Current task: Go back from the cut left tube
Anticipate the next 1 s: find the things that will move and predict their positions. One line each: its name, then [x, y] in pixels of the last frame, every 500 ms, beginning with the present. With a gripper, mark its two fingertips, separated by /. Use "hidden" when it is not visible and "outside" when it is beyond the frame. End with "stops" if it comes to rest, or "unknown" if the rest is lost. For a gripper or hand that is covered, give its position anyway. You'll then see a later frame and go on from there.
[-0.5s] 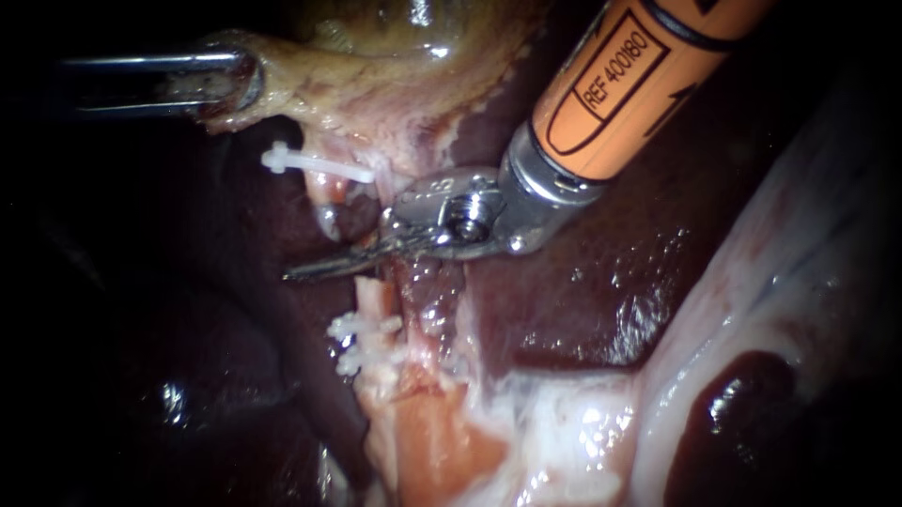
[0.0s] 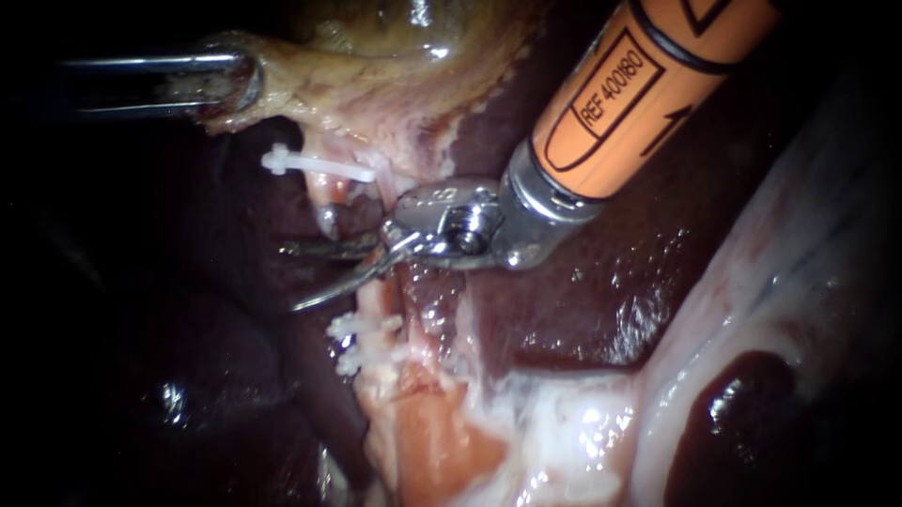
right scissors gripper: [278, 249]/[292, 310] [475, 235]/[489, 323] [567, 221]/[572, 307]

